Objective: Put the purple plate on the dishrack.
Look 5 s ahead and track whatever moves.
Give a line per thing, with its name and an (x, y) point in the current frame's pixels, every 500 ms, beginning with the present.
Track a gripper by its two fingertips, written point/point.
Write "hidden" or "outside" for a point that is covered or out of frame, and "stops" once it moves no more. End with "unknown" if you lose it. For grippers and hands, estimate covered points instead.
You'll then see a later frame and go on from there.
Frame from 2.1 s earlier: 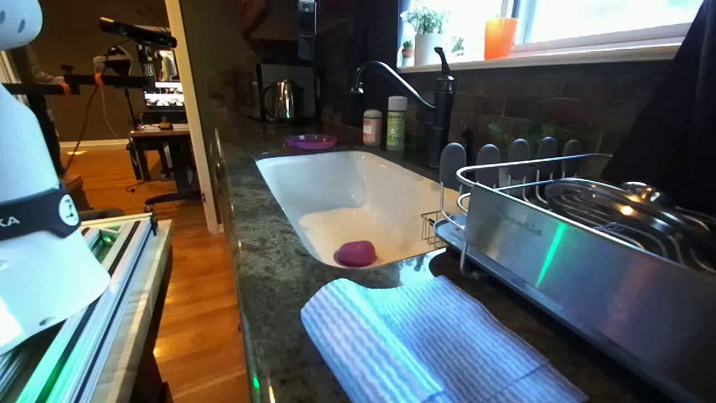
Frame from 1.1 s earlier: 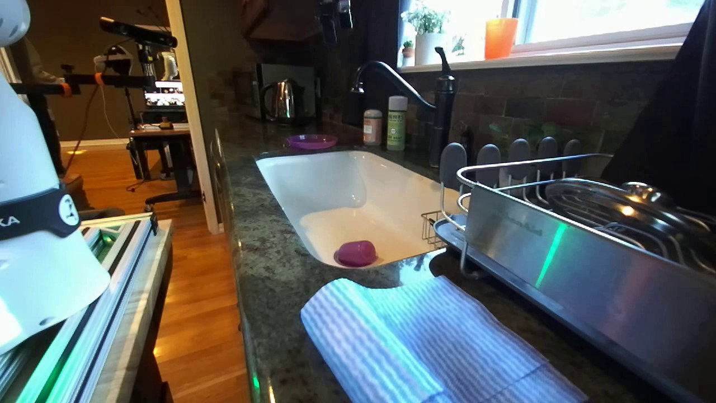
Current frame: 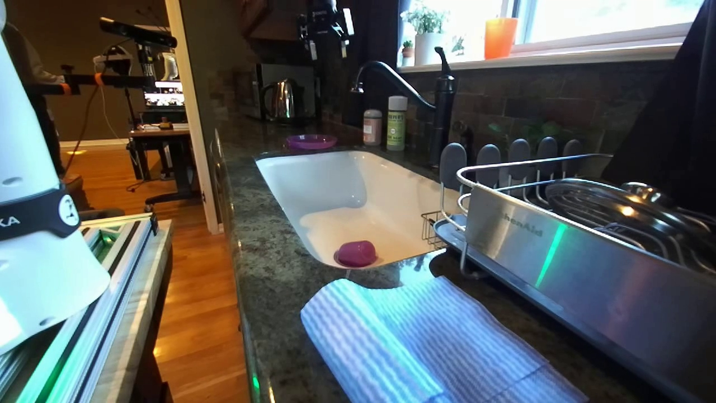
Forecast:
purple plate: (311, 142) (311, 142) (311, 142) (311, 142) (311, 142) (311, 142) (314, 142) (318, 141) (316, 128) (312, 110) (313, 92)
gripper: (344, 57)/(316, 59) (336, 72)/(313, 72) (322, 105)/(304, 101) (326, 119)/(309, 114) (328, 131)/(314, 125) (323, 143)/(313, 137) (327, 152)/(323, 149) (330, 146)/(329, 145) (330, 133)/(329, 133) (325, 105)/(324, 104) (312, 72)/(311, 72)

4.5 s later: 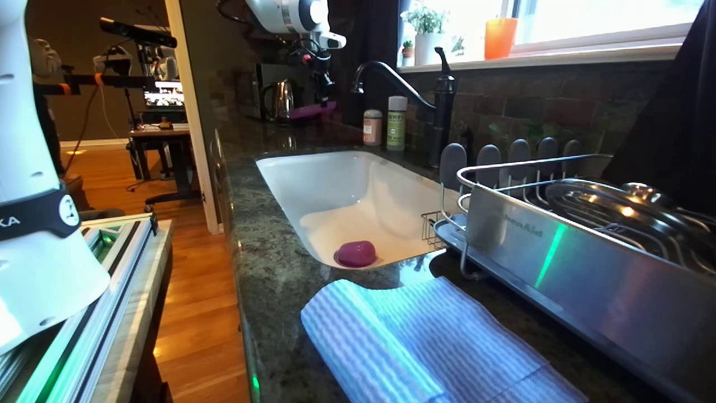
purple plate: (312, 111) (313, 94) (314, 76) (315, 57) (328, 2) (334, 0) (339, 0) (338, 0) (373, 0) (418, 2) (450, 1)
gripper: (325, 106)/(325, 106) (312, 75)/(312, 75) (317, 43)/(317, 43) (328, 40)/(328, 40) outside outside outside outside outside outside outside

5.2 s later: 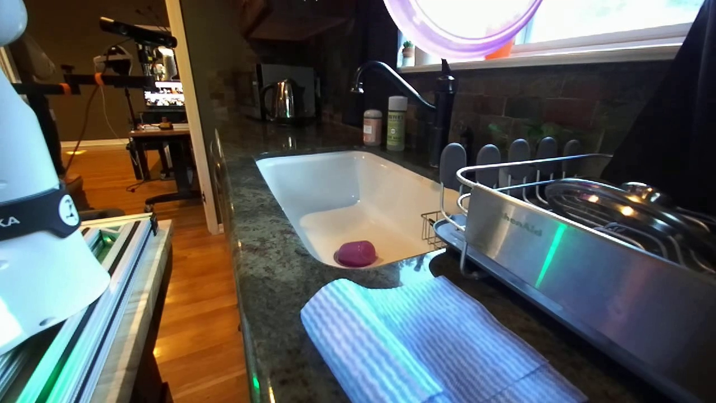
purple plate: (463, 0) (481, 15) (499, 30) (508, 49) (514, 63) (523, 68) (525, 72) (523, 81) (520, 91) stops
gripper: outside outside outside outside outside outside outside (545, 5)/(543, 9) (538, 17)/(537, 20) (534, 23)/(533, 27) (539, 23)/(538, 26)

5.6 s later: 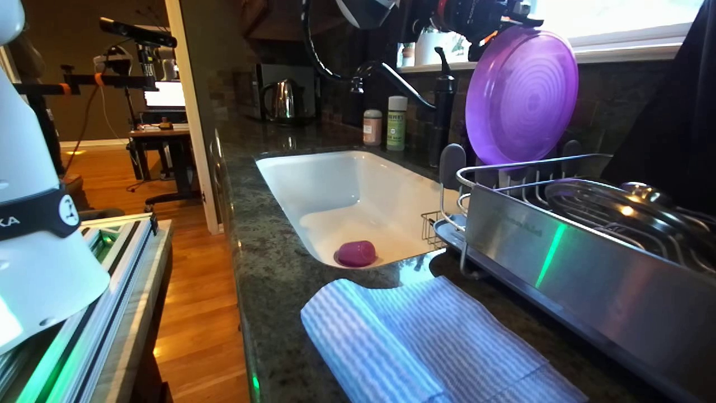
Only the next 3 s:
purple plate: (521, 96) (521, 96) (513, 98) (509, 98) (485, 126) (422, 178) (341, 236)
gripper: (541, 22)/(540, 26) (542, 23)/(540, 26) (533, 29)/(514, 68) outside/(513, 50) outside/(510, 10) outside outside

